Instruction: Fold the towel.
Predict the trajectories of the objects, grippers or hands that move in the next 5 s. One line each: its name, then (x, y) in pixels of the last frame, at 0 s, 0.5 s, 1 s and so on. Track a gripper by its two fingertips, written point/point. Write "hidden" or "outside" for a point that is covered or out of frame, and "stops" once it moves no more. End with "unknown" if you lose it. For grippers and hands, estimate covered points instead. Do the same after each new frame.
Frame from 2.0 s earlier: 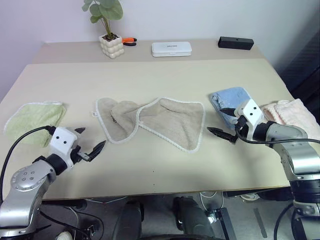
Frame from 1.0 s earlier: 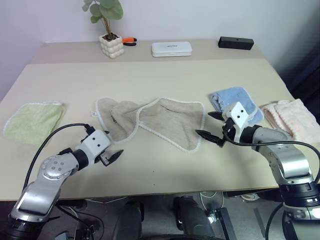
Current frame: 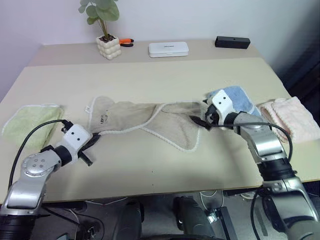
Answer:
beige towel: (149, 120) (144, 121) (145, 121) (140, 63) (134, 99) (138, 127) (137, 125) (138, 124) (139, 121) (139, 121) (137, 120)
left gripper: (99, 134)/(101, 135) (96, 142)/(98, 143) (96, 142)/(98, 143) (56, 43)/(59, 44) (57, 104)/(58, 106) (63, 136)/(65, 137) (69, 125)/(70, 127) (71, 122)/(73, 123) (82, 110)/(84, 112) (81, 112)/(83, 113) (71, 106)/(86, 117)
right gripper: (190, 116)/(202, 101) (183, 107)/(193, 100) (191, 101)/(193, 100) (214, 21)/(215, 19) (195, 92)/(197, 90) (201, 124)/(201, 121) (199, 113)/(200, 110) (198, 113)/(198, 110) (190, 111)/(191, 109) (190, 108)/(191, 106) (190, 107)/(200, 95)

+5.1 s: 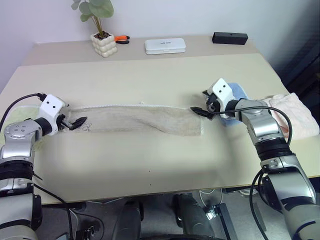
beige towel: (137, 119) (137, 119) (136, 119) (137, 120) (141, 121) (156, 124) (151, 124) (145, 124) stops
left gripper: (69, 105)/(87, 118) (85, 106)/(103, 119) (141, 130)/(153, 150) (138, 130)/(150, 150) (137, 133)/(149, 152) (139, 132)/(151, 152) (137, 132)/(151, 150) (136, 131)/(151, 148) (121, 130)/(139, 140) (99, 133)/(116, 132) (105, 125)/(108, 121)
right gripper: (190, 107)/(202, 92) (191, 115)/(204, 105) (185, 139)/(195, 140) (191, 123)/(197, 128) (202, 125)/(204, 127) (211, 115)/(212, 117) (196, 114)/(197, 114) (180, 114)/(182, 111) (165, 115)/(170, 109) (155, 120)/(163, 102) (144, 141)/(151, 115)

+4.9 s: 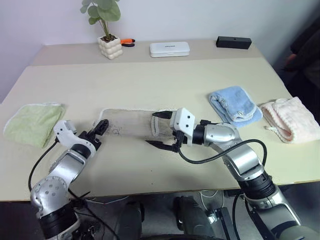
beige towel: (145, 123) (146, 122) (106, 115) (119, 119) (126, 122) (127, 123) (127, 124) (125, 124) (124, 125) (153, 107) (213, 89)
left gripper: (103, 125)/(107, 120) (111, 126)/(110, 123) (70, 98)/(72, 96) (108, 113)/(117, 119) (123, 121)/(136, 129) (121, 124)/(125, 127) (106, 116)/(108, 117) (91, 115)/(93, 116) (96, 116)/(98, 118) (108, 117)/(110, 119) (129, 115)/(131, 116)
right gripper: (145, 140)/(151, 115) (142, 143)/(150, 117) (152, 144)/(158, 120) (153, 144)/(160, 121) (151, 142)/(158, 122) (135, 129)/(138, 124) (142, 125)/(148, 114) (144, 128)/(156, 118) (137, 127)/(147, 124) (164, 104)/(167, 105) (220, 85)/(222, 88)

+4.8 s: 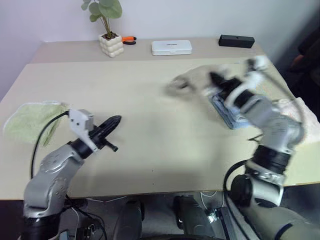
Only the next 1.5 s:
beige towel: (198, 81) (236, 100) (240, 101) (239, 102)
left gripper: (119, 116)/(122, 117) (142, 114)/(144, 116) (142, 116)/(144, 118) (129, 112)/(130, 113)
right gripper: (210, 73)/(211, 76) (235, 104)/(237, 106) (246, 98)/(251, 106) (246, 83)/(270, 79)

